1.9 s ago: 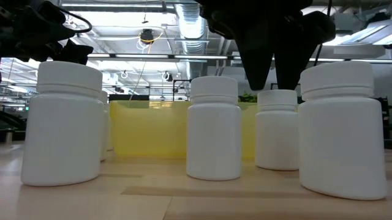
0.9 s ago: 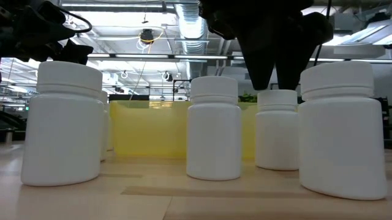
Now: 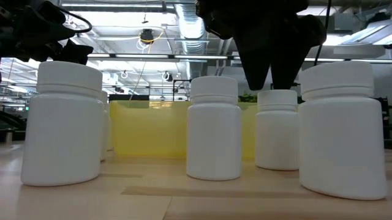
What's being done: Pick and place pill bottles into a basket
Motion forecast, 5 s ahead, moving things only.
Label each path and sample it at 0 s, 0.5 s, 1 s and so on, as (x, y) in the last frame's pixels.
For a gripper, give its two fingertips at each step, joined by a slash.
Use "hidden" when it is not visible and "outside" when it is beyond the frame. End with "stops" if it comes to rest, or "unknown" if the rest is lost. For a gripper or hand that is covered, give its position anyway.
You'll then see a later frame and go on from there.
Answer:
white pill bottle: (277, 130) (277, 130) (279, 127) (286, 123) (264, 102) (242, 82) (224, 68) (220, 78) (218, 83) (218, 97) (222, 109)
robot's right gripper: (257, 90)/(280, 98) (262, 112)/(284, 117) (262, 127)/(282, 129) (272, 119)/(288, 121) (265, 62)/(279, 71) (231, 50)/(244, 60) (216, 66)/(228, 72) (213, 79)/(225, 84) (212, 85)/(224, 89) (211, 95)/(222, 98) (215, 108)/(226, 110)

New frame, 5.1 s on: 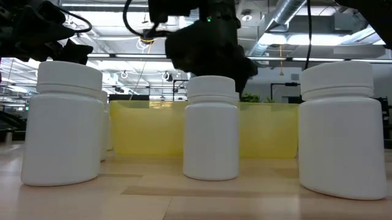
robot's left gripper: (91, 48)/(74, 35) (91, 49)/(74, 35) (91, 49)/(74, 35) (91, 48)/(74, 34) (91, 47)/(74, 33) (98, 56)/(87, 42) (93, 52)/(79, 38) (86, 49)/(73, 37) (109, 30)/(97, 21) (115, 29)/(102, 21) (111, 25)/(96, 19)
robot's right gripper: (218, 114)/(229, 115) (217, 119)/(231, 120) (215, 112)/(229, 115) (221, 56)/(232, 69) outside outside outside outside outside outside/(338, 1) (374, 10)/(346, 49)

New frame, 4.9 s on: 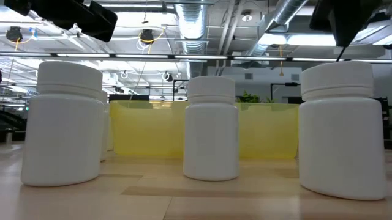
white pill bottle: (342, 131) (342, 131) (342, 131) (342, 131) (342, 131) (342, 131) (342, 131) (342, 131) (331, 130) (321, 123) (285, 100)
robot's right gripper: (371, 8)/(343, 45) outside/(352, 66) outside/(347, 105) outside/(359, 120) outside/(340, 118) outside/(314, 117) (382, 100)/(303, 126) (375, 99)/(297, 124) (359, 104)/(304, 122) (333, 98)/(296, 115) (288, 80)/(270, 96)

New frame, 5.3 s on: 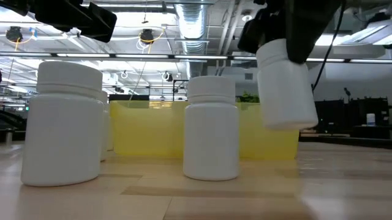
white pill bottle: (285, 86) (257, 62) (236, 65) (227, 82) hidden hidden hidden hidden hidden hidden hidden
robot's right gripper: (292, 65)/(275, 81) (266, 38)/(254, 54) (236, 54)/(230, 62) (228, 74)/(225, 79) (226, 89)/(222, 93) (224, 103)/(221, 105) (227, 117)/(225, 118) (228, 117)/(225, 119) (229, 117)/(225, 119) (228, 108)/(224, 111) (247, 74)/(241, 81)

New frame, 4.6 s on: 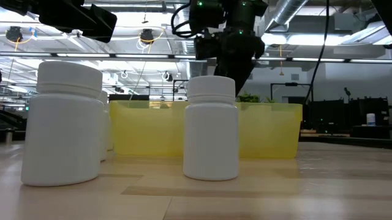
robot's left gripper: (112, 31)/(98, 26) (112, 31)/(98, 26) (108, 37)/(94, 32) (105, 42)/(90, 37) (104, 45)/(88, 40) stops
robot's right gripper: (228, 104)/(224, 107) (251, 61)/(246, 71) outside/(243, 14) outside/(212, 9) (236, 19)/(214, 49) (239, 33)/(212, 60) (241, 69)/(212, 85) (239, 65)/(207, 82) (254, 109)/(217, 115) (235, 99)/(200, 109) (228, 101)/(197, 109)

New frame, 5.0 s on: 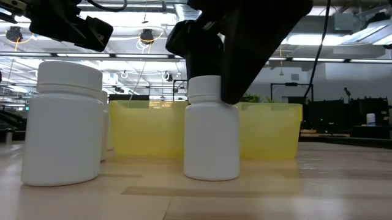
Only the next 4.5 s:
white pill bottle: (212, 129) (203, 128) (207, 117) (238, 75) (244, 65) (250, 61) (253, 78) (251, 85) (249, 86) (240, 96)
robot's right gripper: (228, 101)/(197, 109) (215, 103)/(198, 108) (217, 96)/(203, 102) (244, 55)/(227, 66) (269, 18)/(254, 31) (253, 49)/(243, 55) (257, 66)/(246, 72) (254, 70)/(242, 75) (251, 71)/(241, 75) (241, 79)/(234, 83)

